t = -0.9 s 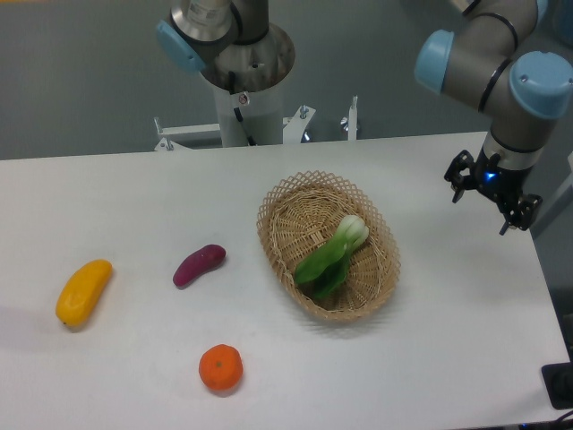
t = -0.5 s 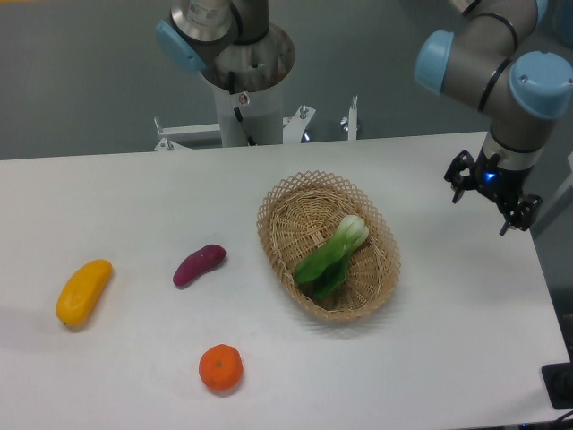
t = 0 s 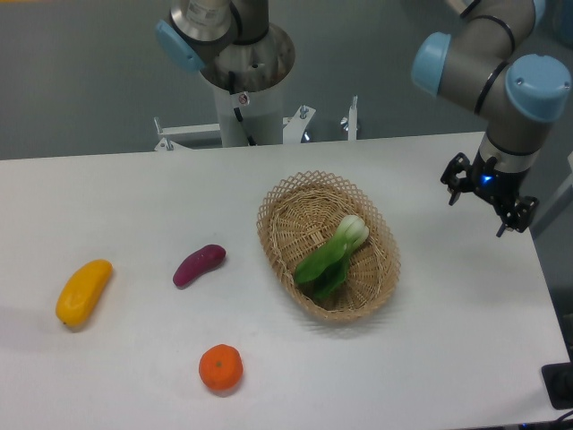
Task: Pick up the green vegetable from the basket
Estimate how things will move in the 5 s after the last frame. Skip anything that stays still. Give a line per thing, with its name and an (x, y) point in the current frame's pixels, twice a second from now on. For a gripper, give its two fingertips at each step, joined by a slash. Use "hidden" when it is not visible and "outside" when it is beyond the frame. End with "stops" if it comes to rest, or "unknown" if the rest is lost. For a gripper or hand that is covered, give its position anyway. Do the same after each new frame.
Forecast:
green bok choy: (331, 257) (331, 257) (331, 257) (331, 257) (328, 256) (331, 252) (347, 242) (386, 237) (432, 234) (450, 233) (458, 234)
gripper: (499, 231)/(456, 203) (471, 238)/(428, 209) (408, 250)/(368, 221) (362, 258)/(326, 229) (349, 262)/(313, 234) (333, 257)/(323, 250) (342, 247)/(339, 244) (387, 244)/(383, 241) (437, 239)/(432, 236) (456, 236)/(451, 234) (459, 238)/(453, 235)

